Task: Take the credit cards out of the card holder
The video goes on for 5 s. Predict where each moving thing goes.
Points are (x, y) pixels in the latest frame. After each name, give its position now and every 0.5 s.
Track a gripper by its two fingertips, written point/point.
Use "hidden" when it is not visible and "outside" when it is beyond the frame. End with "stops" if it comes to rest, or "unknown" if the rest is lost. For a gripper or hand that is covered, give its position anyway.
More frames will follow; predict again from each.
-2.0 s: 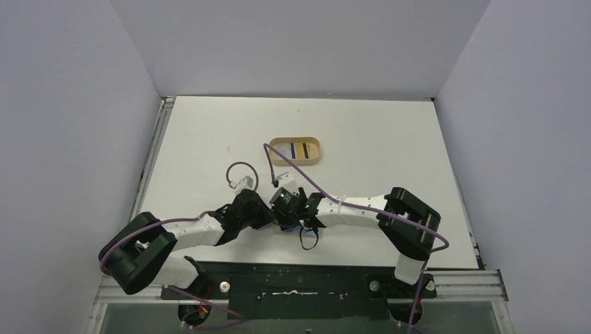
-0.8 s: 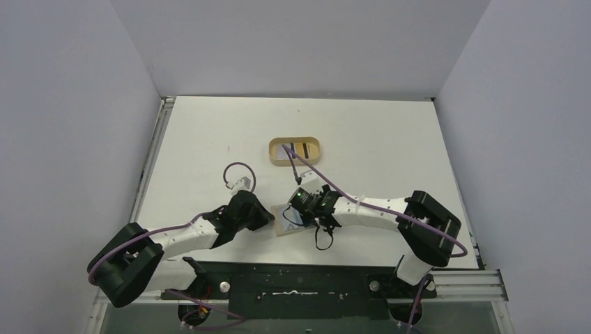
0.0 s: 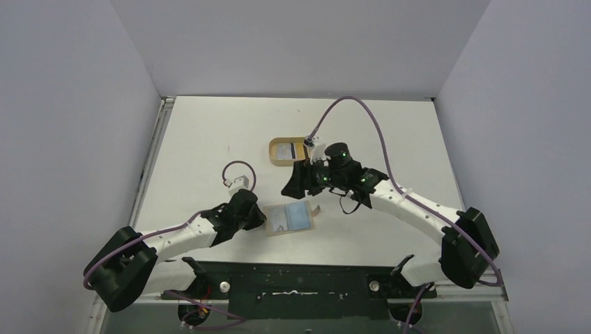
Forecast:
tan card holder with blue sleeves: (289, 217) (290, 217) (288, 216) (289, 217) (289, 219) (288, 218) (287, 218) (286, 219) (278, 226) (278, 227) (286, 223)
robot's right gripper: (282, 193)/(294, 188) (283, 217)/(294, 217) (274, 215)/(283, 217) (284, 217)/(296, 217) (273, 205)/(283, 206) (275, 213)/(284, 216) (270, 214)/(279, 217) (268, 214)/(278, 217) (260, 216)/(269, 220) (258, 222)/(269, 227) (272, 207)/(283, 213)

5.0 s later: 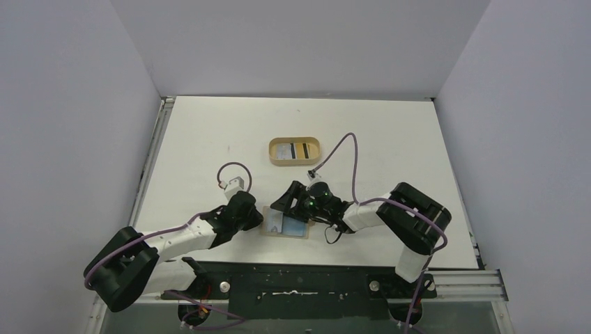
tan card holder with blue sleeves: (286, 222) (284, 222) (280, 230) (279, 230) (272, 227) (270, 198) (268, 198) (269, 197) (269, 197) (272, 195) (275, 194)
silver credit card: (275, 221) (272, 221) (270, 224) (269, 225) (262, 222) (267, 204) (266, 204) (266, 203) (266, 203) (269, 201) (273, 201)
robot's left gripper: (262, 217)/(262, 217) (260, 217)/(260, 217) (258, 217)/(258, 217) (258, 217)/(258, 217) (250, 214)/(250, 214) (254, 215)/(254, 215) (250, 212)/(250, 212) (248, 212)/(248, 212) (243, 213)/(254, 207) (249, 212)/(257, 203) (263, 208)/(266, 202)
robot's right gripper: (272, 207)/(282, 213) (266, 208)/(276, 214) (264, 218)/(274, 225) (264, 216)/(273, 225) (256, 211)/(265, 221) (258, 178)/(265, 186) (269, 194)/(281, 196) (271, 187)/(281, 183) (267, 193)/(277, 189) (265, 195)/(273, 191) (265, 198)/(272, 194)

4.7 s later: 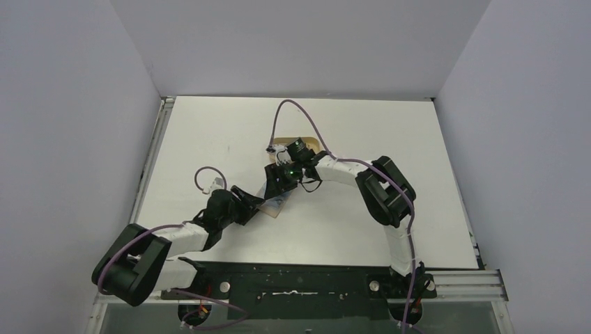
tan card holder with blue sleeves: (275, 194) (276, 195) (276, 197) (277, 204) (274, 213) (273, 216) (276, 215) (285, 212) stops
silver credit card: (272, 199) (274, 202) (276, 204) (274, 210) (269, 217) (268, 219) (270, 218) (279, 214) stops
robot's left gripper: (258, 209)/(263, 202) (260, 209)/(263, 204) (251, 209)/(254, 204) (260, 204)/(264, 200) (264, 192)/(267, 188) (243, 188)/(251, 181) (248, 230)/(256, 223) (264, 219)/(270, 214) (260, 219)/(264, 215) (273, 214)/(276, 209) (268, 214)/(270, 212)
robot's right gripper: (264, 198)/(272, 195) (264, 198)/(272, 195) (267, 204)/(274, 202) (263, 202)/(271, 203) (257, 210)/(264, 214) (263, 179)/(275, 179) (286, 194)/(298, 191) (294, 197)/(307, 194) stops

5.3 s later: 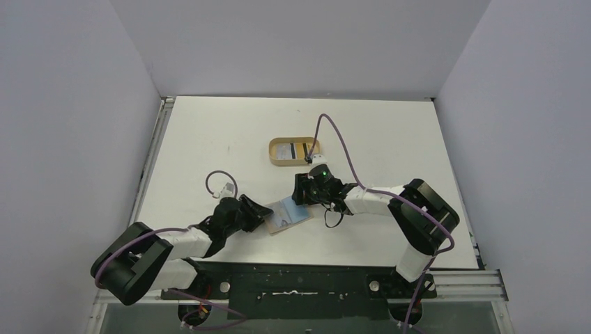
robot's right gripper: (294, 197)/(306, 195) (294, 197)/(305, 195) (300, 199)/(312, 197) (289, 193)/(299, 193) (282, 210)/(291, 211) (282, 209)/(293, 209) (286, 211)/(296, 210) (283, 213)/(293, 214) (282, 213)/(292, 213) (274, 211)/(283, 212) (278, 215)/(288, 215)

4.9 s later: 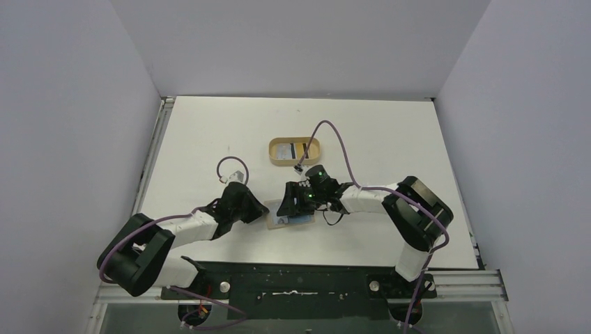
tan card holder with blue sleeves: (290, 213) (287, 214) (282, 220) (281, 221) (281, 221) (282, 222) (282, 223) (282, 223) stops
silver credit card: (280, 213) (277, 214) (271, 216) (271, 217) (269, 216) (271, 218) (273, 220) (275, 220) (278, 221) (282, 221) (293, 211)
robot's right gripper: (278, 215)/(288, 215) (271, 218)/(281, 219) (269, 216)/(275, 222) (269, 212)/(274, 219) (261, 209)/(266, 216) (264, 213)/(268, 220) (268, 216)/(272, 222) (273, 219)/(276, 224) (279, 224)/(281, 227) (283, 228)/(283, 228) (293, 222)/(293, 222)

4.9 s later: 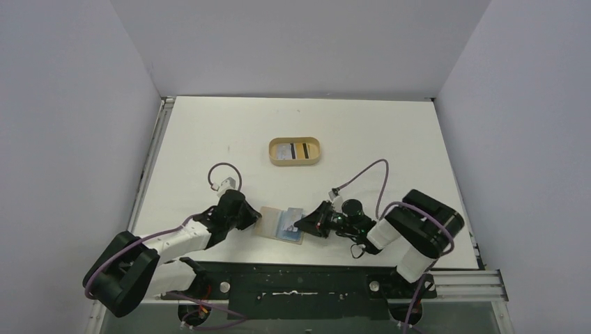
silver credit card: (293, 221) (295, 154) (291, 156) (289, 148) (285, 147) (284, 150) stops
robot's left gripper: (260, 216)/(260, 216) (254, 221)/(254, 221) (250, 224)/(250, 224) (249, 224)/(249, 224) (249, 224)/(249, 224) (249, 224)/(249, 224) (249, 224)/(249, 224) (248, 225)/(248, 225) (246, 211)/(246, 211) (254, 200)/(254, 200) (256, 207)/(256, 207)
robot's right gripper: (294, 226)/(294, 226) (298, 161)/(298, 161) (295, 155)/(295, 155) (293, 150)/(293, 150) (287, 152)/(287, 152) (282, 155)/(283, 156) (284, 147)/(289, 148) (287, 139)/(292, 139) (281, 168)/(286, 168) (289, 196)/(295, 195) (308, 196)/(313, 196)

